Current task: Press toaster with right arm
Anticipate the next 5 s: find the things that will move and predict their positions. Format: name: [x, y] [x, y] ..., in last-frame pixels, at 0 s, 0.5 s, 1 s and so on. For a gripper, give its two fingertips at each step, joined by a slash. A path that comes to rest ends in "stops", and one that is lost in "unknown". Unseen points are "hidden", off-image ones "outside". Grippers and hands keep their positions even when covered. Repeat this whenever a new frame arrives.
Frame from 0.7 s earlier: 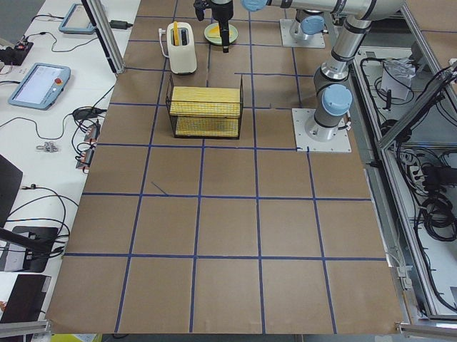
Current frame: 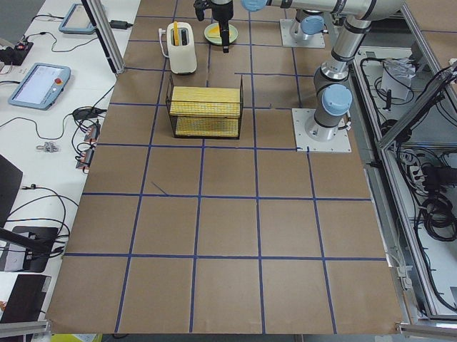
left gripper: outside outside outside outside [182, 14]/[182, 13] [179, 17]/[179, 16] [176, 21]/[176, 20] [175, 23]/[175, 23] [176, 26]/[176, 25] [177, 29]/[177, 28] [178, 31]/[178, 30]

